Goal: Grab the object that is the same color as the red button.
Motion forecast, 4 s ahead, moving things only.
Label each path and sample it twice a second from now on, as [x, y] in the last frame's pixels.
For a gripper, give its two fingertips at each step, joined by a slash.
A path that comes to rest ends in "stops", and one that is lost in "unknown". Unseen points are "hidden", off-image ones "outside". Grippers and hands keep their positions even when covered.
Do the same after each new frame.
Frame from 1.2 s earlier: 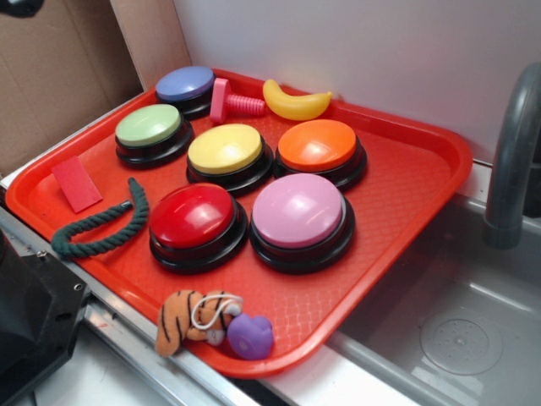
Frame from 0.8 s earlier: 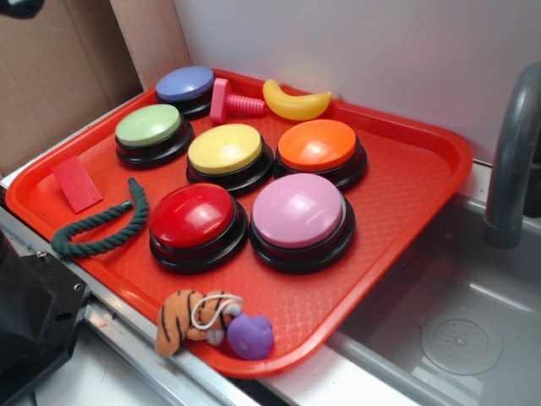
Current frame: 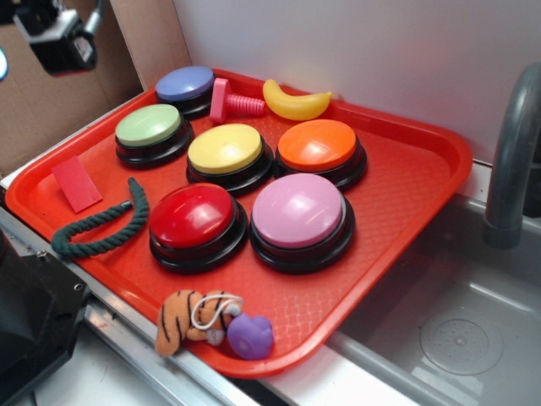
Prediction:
red wedge block: [77, 184] [77, 184] [77, 184] [77, 184] [75, 185] [72, 186] [71, 188] [71, 178] [60, 145]
robot's right gripper: [4, 75]/[74, 66] [22, 122]/[88, 103] [34, 147]/[93, 127] [40, 163]/[97, 146] [55, 182]/[110, 167] [50, 187]/[104, 173] [61, 186]/[99, 177] [67, 177]/[104, 170] [66, 121]/[105, 114]

